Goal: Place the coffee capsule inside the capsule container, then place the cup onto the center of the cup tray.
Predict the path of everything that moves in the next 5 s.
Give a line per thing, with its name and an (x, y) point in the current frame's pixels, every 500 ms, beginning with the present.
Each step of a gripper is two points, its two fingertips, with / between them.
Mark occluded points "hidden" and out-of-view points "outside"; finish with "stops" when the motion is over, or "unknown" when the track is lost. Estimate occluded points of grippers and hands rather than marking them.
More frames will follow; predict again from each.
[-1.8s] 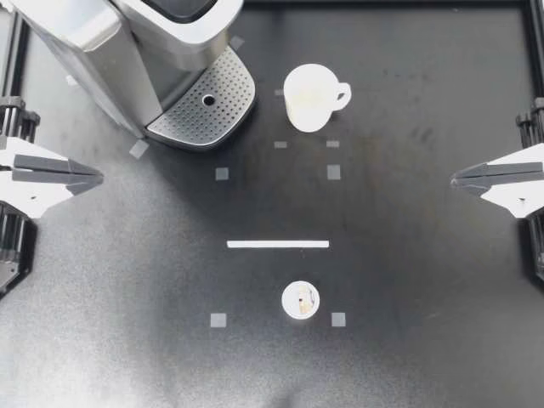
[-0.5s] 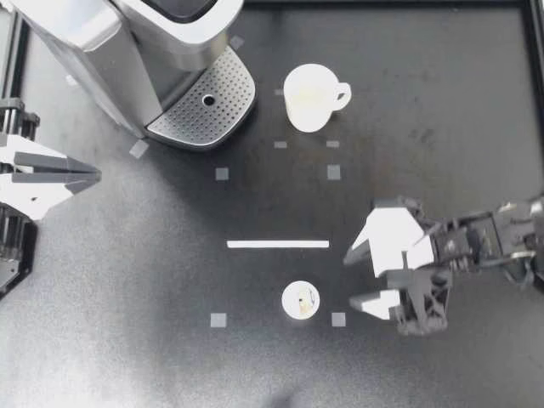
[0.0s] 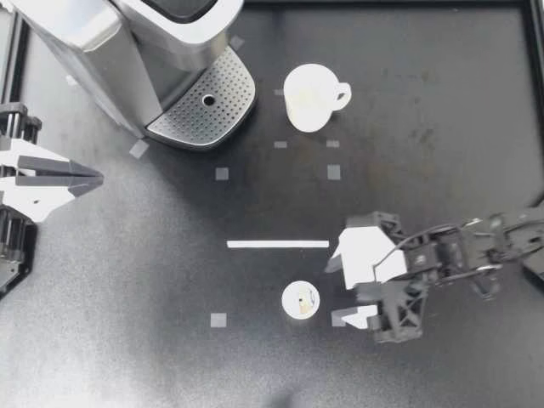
white coffee capsule: (300, 300) (300, 300) (299, 301) (298, 301) (295, 299) (292, 275) (288, 246) (293, 228) (298, 224) stops
robot's left gripper: (97, 177)/(96, 187) (95, 177)/(94, 186) (95, 176)/(94, 186) (95, 177)/(94, 186) (94, 176)/(94, 186) (109, 174)/(108, 183) (187, 152)/(187, 161) (188, 95)/(190, 103) (215, 91)/(216, 96) (214, 80)/(215, 84) (202, 52)/(203, 57)
robot's right gripper: (341, 322)/(333, 262) (326, 331)/(318, 272) (315, 334)/(307, 274) (303, 331)/(295, 272) (300, 325)/(293, 275) (281, 311)/(278, 270) (288, 259)/(292, 221) (294, 243)/(299, 205) (302, 241)/(306, 203) stops

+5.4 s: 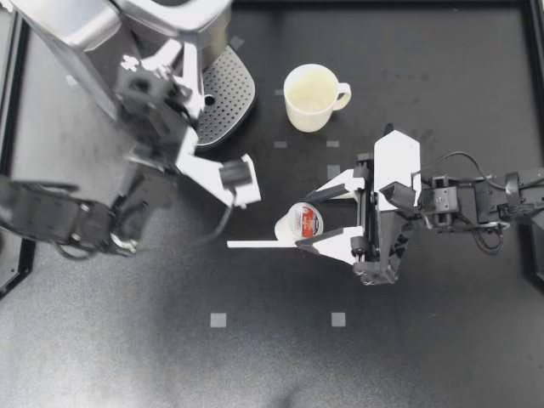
white coffee capsule: (299, 224) (293, 222) (278, 185) (262, 147) (248, 111) (238, 75) (227, 39) (218, 17) (214, 17) (210, 18) (209, 19)
silver coffee machine lid: (173, 11) (153, 3) stops
robot's left gripper: (195, 31)/(197, 35) outside outside outside outside outside outside outside outside outside outside
robot's right gripper: (303, 241)/(307, 203) (297, 238)/(301, 200) (283, 229)/(287, 188) (269, 195)/(273, 150) (265, 84)/(279, 38) (231, 42)/outside (227, 30)/outside (216, 35)/outside (210, 35)/outside (204, 47)/outside (217, 39)/outside

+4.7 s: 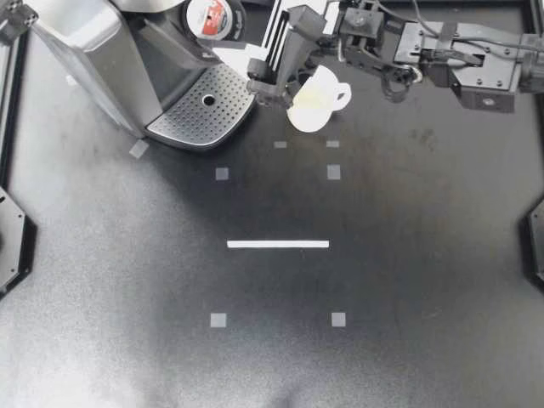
silver coffee machine lid: (149, 3) (149, 3) (149, 3) (149, 3) (174, 14) (176, 16) (178, 17) stops
robot's left gripper: outside outside outside outside outside outside outside/(172, 3) (213, 19)/(217, 26) (229, 21)/(234, 29) (172, 22)/(177, 30) outside
robot's right gripper: (203, 48)/outside (231, 44)/outside (282, 71)/(299, 17) (307, 68)/(323, 17) (321, 63)/(337, 11) (322, 72)/(337, 20) (327, 84)/(341, 32) (340, 89)/(353, 37) (331, 108)/(343, 58) (367, 74)/(373, 26) (365, 84)/(363, 44)

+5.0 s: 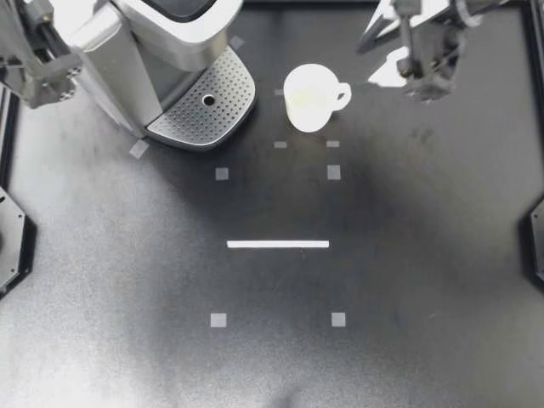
white mug: (313, 97) (313, 97) (313, 97) (313, 97) (311, 95) (303, 93) (268, 87) (231, 82) (220, 79) (215, 82) (213, 84)
robot's left gripper: outside outside outside outside outside outside outside outside/(73, 1) stops
robot's right gripper: (365, 84)/(363, 44) (352, 94)/(351, 58) (349, 100)/(348, 66) (347, 107)/(347, 74) (346, 109)/(345, 86) (342, 98)/(342, 93) (301, 90)/(301, 84) (266, 87)/(266, 80) (255, 83)/(255, 77) (249, 86)/(249, 80) (245, 99)/(245, 69)

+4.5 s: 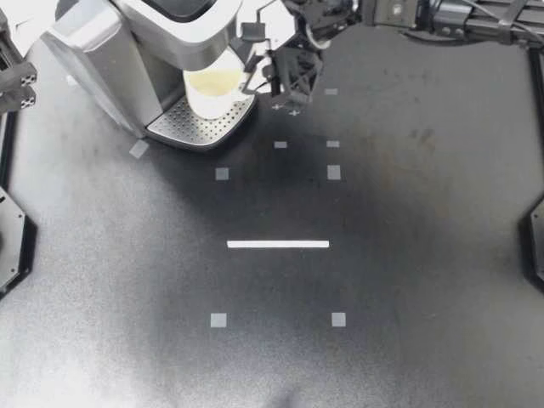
robot's left gripper: outside/(74, 1) outside/(75, 1) outside/(87, 3) outside outside outside outside outside outside outside outside
robot's right gripper: (249, 86)/(249, 80) (245, 99)/(245, 69) (259, 95)/(260, 59) (292, 97)/(298, 62) (312, 108)/(314, 94) (310, 116)/(312, 101) stops

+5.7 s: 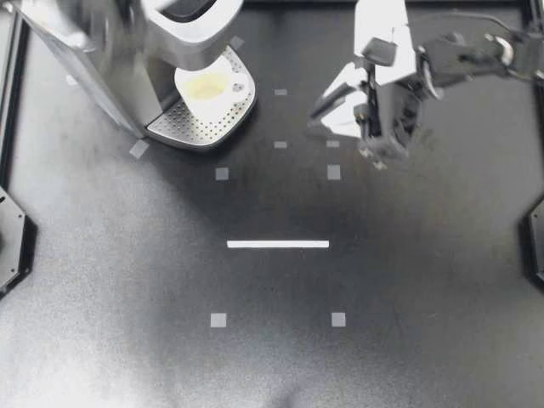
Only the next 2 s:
robot's left gripper: outside (202, 60)/(203, 67) (200, 112)/(201, 118) (200, 125)/(201, 131) (206, 130)/(206, 136)
robot's right gripper: (315, 124)/(316, 109) (322, 146)/(325, 127) (354, 148)/(358, 128) (360, 141)/(364, 123) (370, 134)/(375, 116)

